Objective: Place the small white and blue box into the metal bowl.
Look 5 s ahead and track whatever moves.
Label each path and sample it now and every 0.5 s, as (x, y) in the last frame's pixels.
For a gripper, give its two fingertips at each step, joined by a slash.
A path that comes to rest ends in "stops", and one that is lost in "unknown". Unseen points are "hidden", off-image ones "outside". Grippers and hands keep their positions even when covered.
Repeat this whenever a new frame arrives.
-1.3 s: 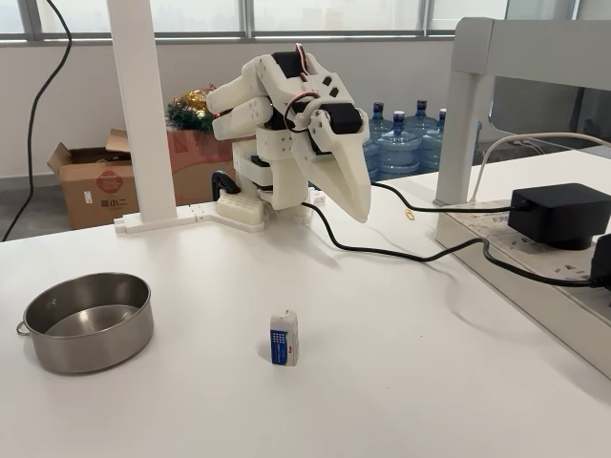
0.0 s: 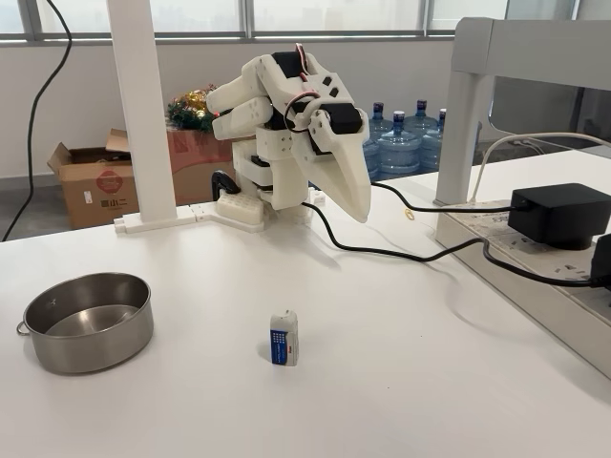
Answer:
gripper: (364, 224)/(365, 224) (364, 224)/(365, 224) (364, 224)/(365, 224) (364, 225)/(365, 224) (348, 211)/(349, 210) (321, 198)/(320, 197) (305, 240)/(303, 240) (289, 261)/(287, 261) (289, 265)/(287, 265) (290, 287)/(288, 287) (295, 296)/(255, 299)

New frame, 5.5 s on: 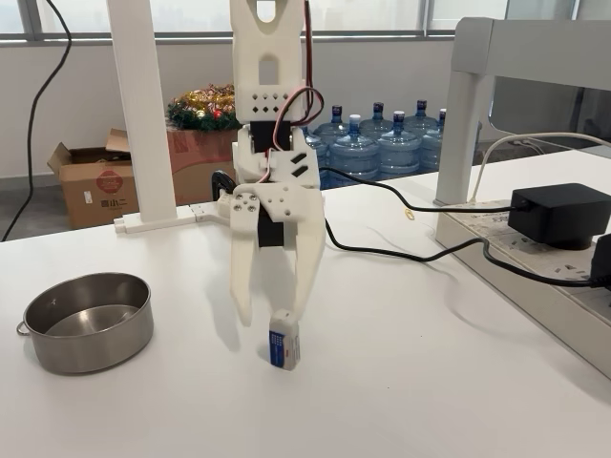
small white and blue box: (284, 341) (284, 342) (284, 343) (284, 343) (284, 343) (290, 342) (283, 341) (214, 291) (131, 228) (92, 239) (101, 250)
gripper: (296, 326)/(255, 329) (313, 331)/(255, 337) (322, 346)/(259, 353) (318, 346)/(260, 353) (307, 354)/(262, 359) (307, 359)/(279, 362) (291, 359)/(277, 360) (267, 294)/(252, 295) (126, 233)/(114, 231) (80, 244)/(71, 241) (92, 255)/(77, 251)

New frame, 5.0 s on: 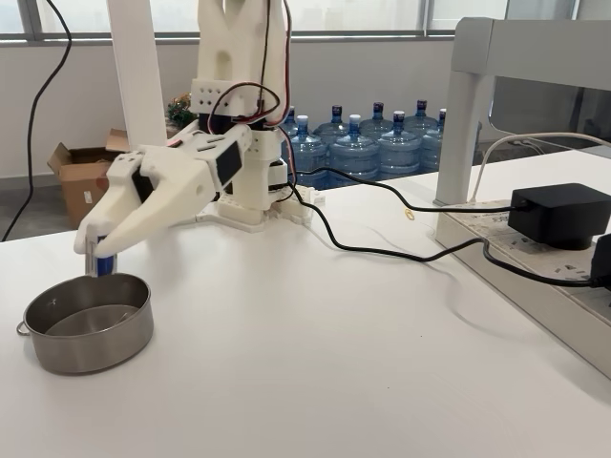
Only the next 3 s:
small white and blue box: (101, 250) (107, 295) (110, 313) stops
gripper: (92, 255)/(77, 251) (96, 256)/(79, 251) (175, 266)/(174, 266) (432, 224)/(431, 224) (439, 178)/(439, 177) (376, 220)/(376, 219) (372, 221)/(372, 221)

